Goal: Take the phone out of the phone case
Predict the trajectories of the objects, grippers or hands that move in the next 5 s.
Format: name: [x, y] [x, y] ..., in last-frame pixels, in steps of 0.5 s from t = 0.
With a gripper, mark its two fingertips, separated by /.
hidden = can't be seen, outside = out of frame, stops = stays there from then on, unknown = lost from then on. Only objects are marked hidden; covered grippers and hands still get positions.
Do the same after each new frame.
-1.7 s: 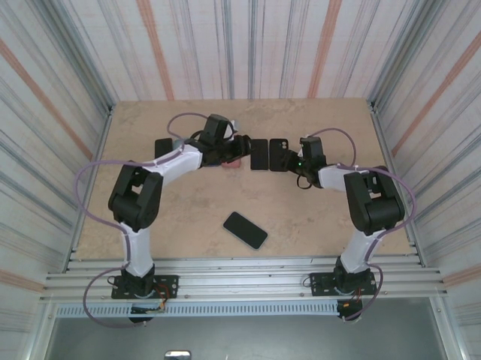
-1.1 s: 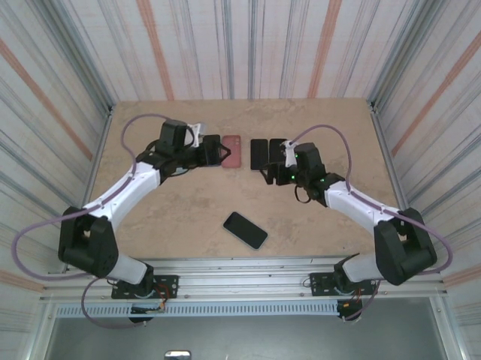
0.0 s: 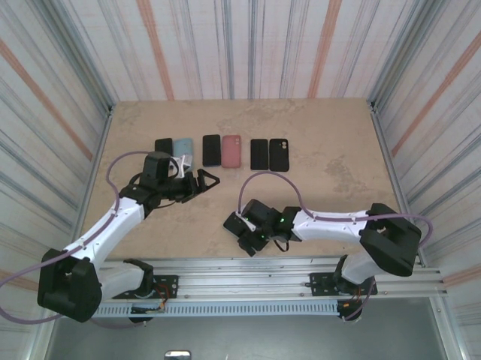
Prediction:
black-screen phone with purple edge: [245, 230] [244, 231] [244, 231] [247, 233] [248, 234] [251, 218] [255, 193] [255, 188] [254, 183] [254, 168] [255, 152]
light blue phone case: [245, 230] [244, 231] [244, 231] [247, 233] [248, 234] [251, 218] [255, 193] [255, 188] [254, 183] [253, 168] [254, 153]
robot's left gripper: [203, 190]/[219, 181] [205, 190]/[220, 182] [205, 193]/[220, 184] [206, 194]/[221, 185] [208, 194]/[223, 185] [216, 194]/[230, 188] [235, 188]/[245, 183] [245, 178]/[251, 175] [248, 174]/[250, 173] [243, 152]/[244, 150] [245, 141]/[245, 139]
robot's right gripper: [242, 246]/[260, 227] [244, 244]/[260, 225] [239, 240]/[252, 224] [243, 244]/[258, 228] [245, 243]/[259, 230] [251, 223]/[267, 215] [248, 198]/[264, 195] [247, 195]/[263, 192] [246, 194]/[264, 191] [259, 184]/[276, 185] [263, 169]/[268, 172]

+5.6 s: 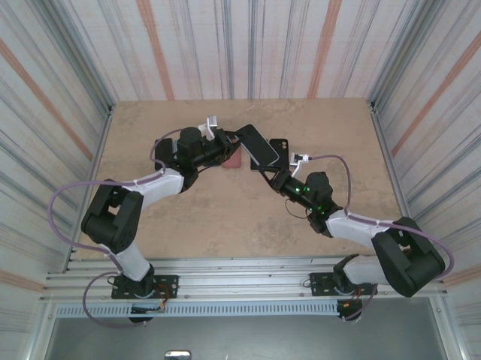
black-screen phone with purple edge: [257, 146] [259, 144] [261, 141] [263, 137] [263, 136] [255, 137] [242, 141] [238, 148] stops
light blue phone case: [257, 146] [259, 144] [261, 141] [263, 138] [263, 137] [255, 138] [242, 141] [238, 148] stops
robot's left gripper: [245, 136]/[246, 134] [246, 134]/[247, 133] [248, 131]/[248, 129] [250, 129]/[250, 127] [252, 129]/[252, 127] [242, 121]/[242, 120] [237, 129]/[237, 130] [234, 136]/[234, 137] stops
robot's right gripper: [259, 167]/[261, 169] [260, 163]/[261, 165] [262, 160]/[262, 161] [266, 156]/[267, 157] [269, 159]/[270, 159] [271, 163]/[279, 160] [259, 175]/[265, 162] [250, 178]/[252, 168] [247, 175]/[248, 169] [245, 174]/[245, 170] [245, 175]/[245, 173]

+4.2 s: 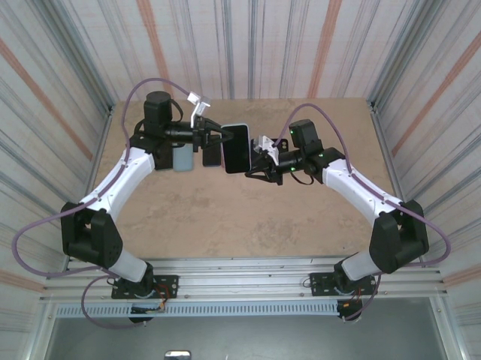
black-screen phone with purple edge: [236, 148] [235, 147] [234, 146] [234, 144] [234, 144] [234, 140] [233, 136] [233, 135] [232, 136] [232, 134] [233, 125]
light blue phone case: [236, 148] [235, 147] [234, 146] [234, 144] [234, 144] [234, 140] [233, 136] [233, 135] [232, 136] [232, 134] [233, 125]
robot's left gripper: [232, 134]/[232, 136] [232, 134]/[232, 136] [231, 134]/[231, 135] [232, 131]/[232, 132] [235, 138]/[234, 139] [228, 124]/[229, 124] [228, 119]/[228, 119] [227, 119]/[228, 119] [229, 120]/[230, 119] [227, 115]/[227, 114] [227, 108]/[227, 107]
robot's right gripper: [246, 176]/[246, 169] [245, 175]/[245, 172] [244, 175]/[244, 173] [244, 169]/[244, 166] [244, 154]/[245, 150] [251, 159]/[255, 150] [251, 156]/[255, 147] [250, 156]/[253, 148] [248, 154]/[251, 146] [247, 153]/[250, 147] [245, 154]/[248, 148]

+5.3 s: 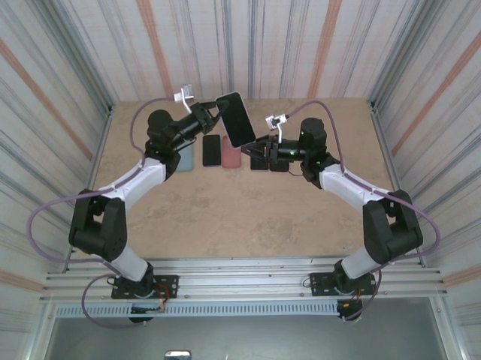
robot's left gripper: [228, 104]/[228, 103] [231, 110]/[231, 109] [220, 110]/[220, 108] [220, 109]/[219, 107] [219, 108]/[218, 106] [219, 108]/[219, 107] [220, 109]/[219, 108] [220, 108]/[220, 107] [223, 109]/[223, 108] [229, 109]/[229, 107] [230, 113]/[229, 107]
robot's right gripper: [242, 149]/[244, 146] [246, 139]/[247, 138] [252, 138]/[253, 137] [253, 136]/[253, 136] [253, 137]/[253, 137] [252, 136]/[253, 137] [253, 135]/[253, 135] [252, 135]/[252, 136] [247, 139]/[248, 140] [247, 136]/[246, 137] [247, 135]/[247, 136]

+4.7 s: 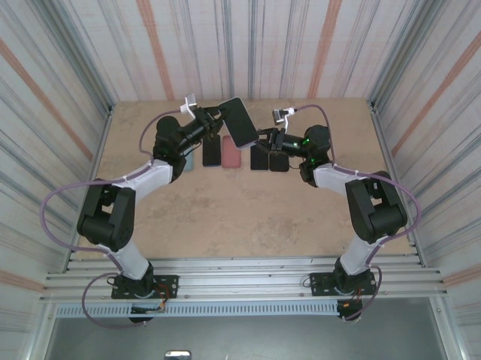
black-screen phone with purple edge: [239, 123] [244, 117] [249, 111] [249, 110] [246, 111] [248, 115] [248, 115] [248, 117] [247, 120] [250, 119] [256, 121]
light blue phone case: [239, 124] [244, 118] [249, 113] [250, 112] [247, 112] [250, 116] [250, 116] [249, 119] [248, 123] [251, 122] [257, 125]
robot's left gripper: [229, 109]/[229, 107] [230, 116]/[229, 105] [232, 134]/[233, 121] [242, 136]/[242, 126] [246, 133]/[246, 123] [246, 133]/[247, 124] [249, 136]/[249, 127] [247, 137]/[247, 129] [243, 131]/[243, 126] [248, 126]/[248, 124] [253, 129]/[253, 127]
robot's right gripper: [247, 135]/[247, 136] [248, 134]/[247, 135] [253, 124]/[253, 125] [252, 121]/[252, 122] [249, 124]/[249, 125] [250, 127]/[251, 127] [250, 127]/[251, 128] [250, 129]/[250, 129] [247, 135]/[248, 135] [251, 134]/[252, 134] [257, 139]/[258, 139]

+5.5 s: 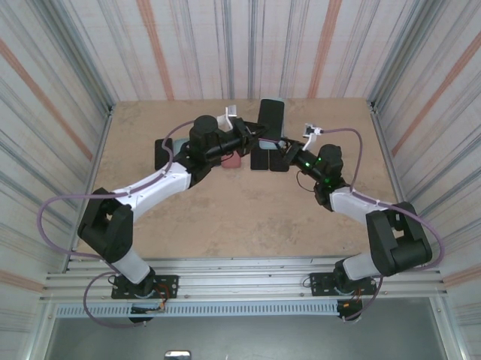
black-screen phone with purple edge: [270, 120] [285, 116] [299, 133] [306, 148] [307, 155] [307, 157] stops
light blue phone case: [271, 123] [302, 134] [326, 143] [336, 146] [335, 147] [332, 150] [328, 153] [327, 154] stops
robot's left gripper: [267, 127]/[267, 126] [282, 122]/[283, 121] [299, 130]/[299, 129] [306, 157]/[307, 156] [306, 159]/[308, 158] [304, 164]/[310, 158] [299, 166]/[311, 158] [294, 165]/[307, 157] [277, 136]/[295, 132] [231, 134]/[253, 137] [170, 161]/[194, 160]
robot's right gripper: [273, 139]/[274, 139] [305, 147]/[306, 148] [329, 158]/[330, 159] [338, 157]/[339, 158] [334, 157]/[335, 158] [331, 157]/[332, 158] [331, 158]/[332, 159] [328, 162]/[333, 165] [331, 157]/[345, 162] [314, 148]/[337, 151] [311, 166]/[335, 167]

